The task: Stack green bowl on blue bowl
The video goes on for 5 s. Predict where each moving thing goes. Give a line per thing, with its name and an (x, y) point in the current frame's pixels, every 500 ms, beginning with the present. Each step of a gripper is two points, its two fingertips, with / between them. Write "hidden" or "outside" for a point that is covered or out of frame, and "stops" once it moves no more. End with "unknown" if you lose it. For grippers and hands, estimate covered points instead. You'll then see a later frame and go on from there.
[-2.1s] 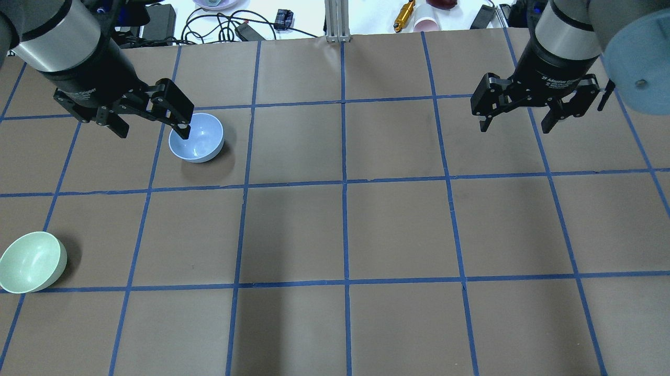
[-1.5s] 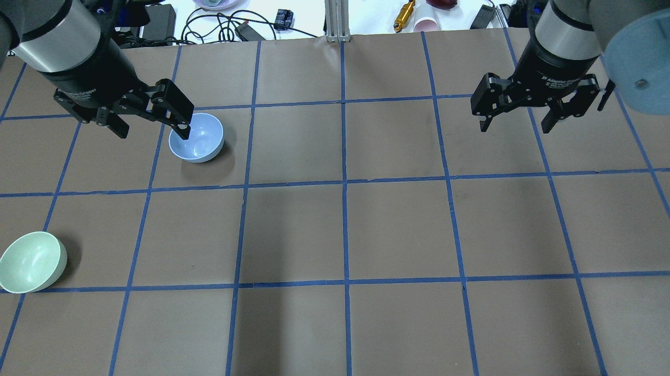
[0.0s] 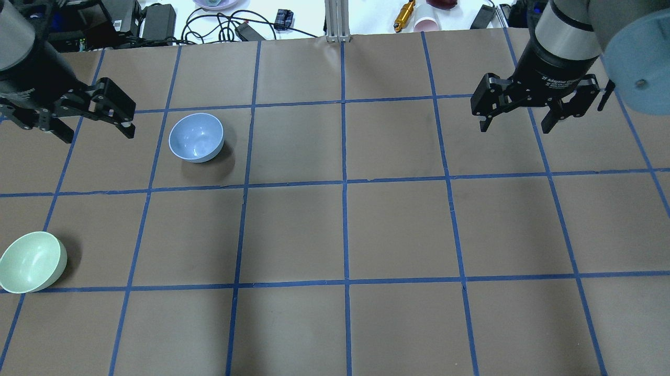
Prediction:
robot's left gripper: (75, 139)/(132, 134) (17, 151)/(70, 143) outside/(22, 192) outside/(5, 224) outside/(10, 238) outside/(22, 253) (2, 261)/(30, 258) (3, 267)/(31, 265) (7, 271)/(34, 270) (11, 272)/(35, 271) (16, 273)/(36, 271)

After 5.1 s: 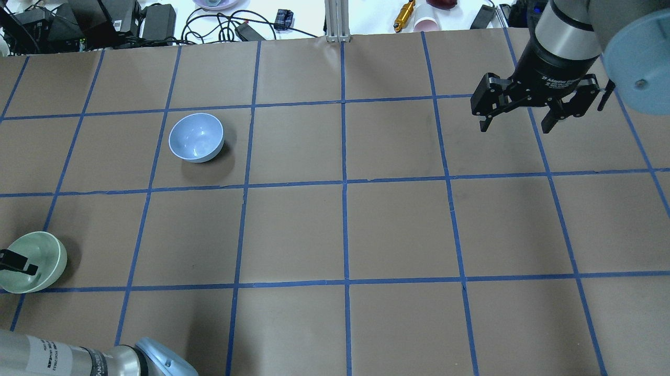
green bowl: (32, 262) (32, 263) (32, 264) (33, 263) (26, 254) (41, 225) (73, 184) (105, 142) (142, 115) (162, 108) (171, 111)
robot's left gripper: (17, 273)/(36, 272) (26, 273)/(31, 273) (23, 272)/(28, 271) (20, 269)/(24, 269) (17, 265)/(21, 265) (5, 235)/(8, 235) (42, 185)/(45, 185) (88, 156)/(91, 155) (132, 131)/(135, 129) (156, 127)/(159, 125) (164, 131)/(167, 129)

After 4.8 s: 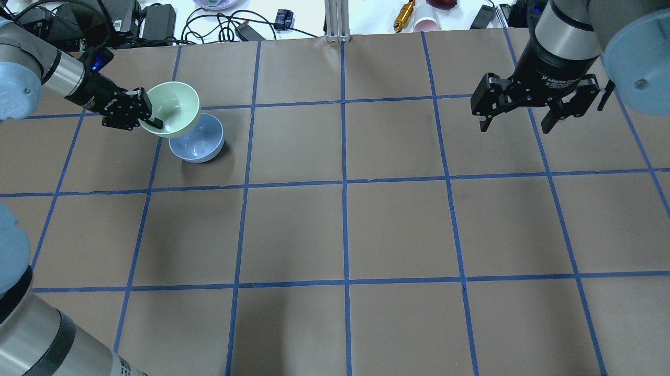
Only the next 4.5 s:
green bowl: (170, 110) (175, 113) (181, 117) (191, 130) stops
robot's left gripper: (162, 129)/(165, 127) (167, 134)/(169, 132) (172, 133)/(175, 132) (171, 134)/(176, 131) (156, 136)/(180, 120) (139, 125)/(171, 112) (132, 106)/(175, 100) (129, 107)/(181, 105) (130, 119)/(187, 117) (130, 123)/(188, 120)

